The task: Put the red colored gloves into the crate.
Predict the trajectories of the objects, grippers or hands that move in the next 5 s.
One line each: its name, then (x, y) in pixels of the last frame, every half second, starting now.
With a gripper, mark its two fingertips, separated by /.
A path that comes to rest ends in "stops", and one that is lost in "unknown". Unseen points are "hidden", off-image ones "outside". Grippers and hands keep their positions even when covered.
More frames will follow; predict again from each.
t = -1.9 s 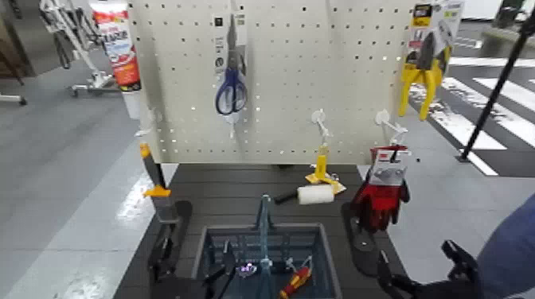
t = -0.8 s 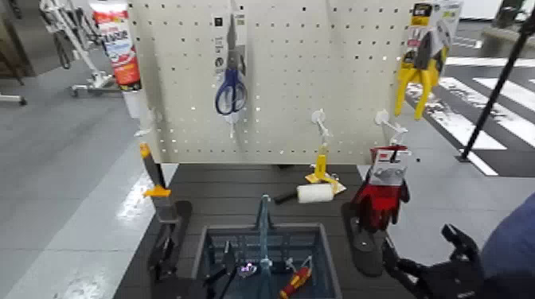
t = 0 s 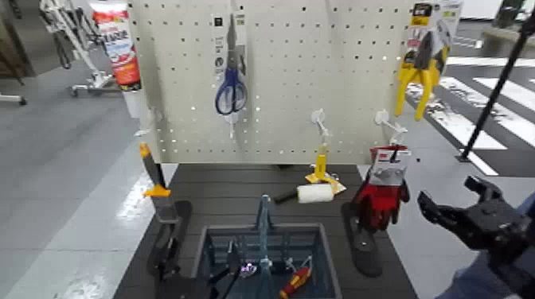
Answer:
red work gloves: (383, 188) (383, 188) (383, 188) (383, 188) (383, 188) (383, 188) (377, 187) (365, 182) (369, 177) (373, 172) (375, 163)
robot's right gripper: (421, 201)/(469, 184) (410, 189)/(447, 169) (395, 178)/(426, 156) (392, 177)/(419, 154) (386, 175)/(411, 152) (379, 178)/(402, 154) (371, 175)/(389, 157) (370, 166)/(374, 163) (373, 164)/(374, 163) (377, 158)/(378, 156) (381, 148)/(382, 146)

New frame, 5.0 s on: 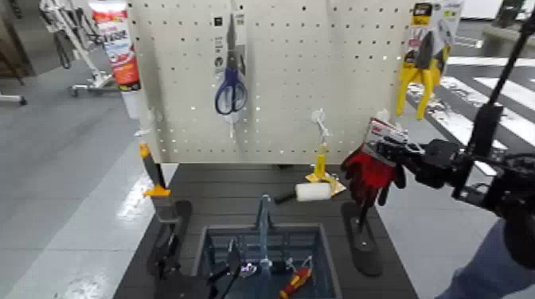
red work gloves: (375, 163) (374, 167) (365, 178) (348, 195) (328, 213) (307, 232) (299, 244) (300, 254) (295, 268) (286, 277) (286, 277)
robot's right gripper: (381, 148)/(382, 146) (379, 152)/(380, 151) (373, 161)/(374, 159) (353, 183)/(354, 181) (332, 201)/(333, 200) (313, 216)/(314, 214) (306, 224)/(307, 222) (306, 234)/(307, 232) (306, 244)/(316, 226) (309, 240)/(322, 218) (340, 223)/(359, 200)

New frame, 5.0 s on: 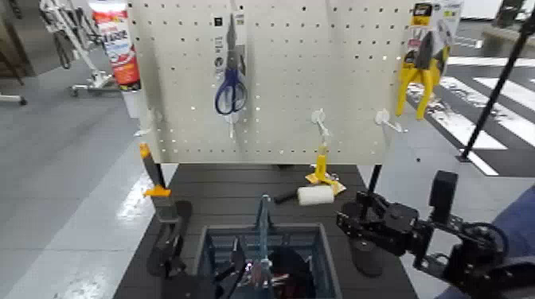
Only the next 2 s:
robot's left gripper: (182, 242)/(238, 246) (181, 242)/(237, 246) (175, 244)/(232, 248) (168, 250)/(225, 253) (167, 253)/(224, 255)
robot's right gripper: (340, 223)/(359, 200) (376, 234)/(419, 214) (385, 271)/(443, 255) (387, 281)/(449, 263) (387, 282)/(451, 262)

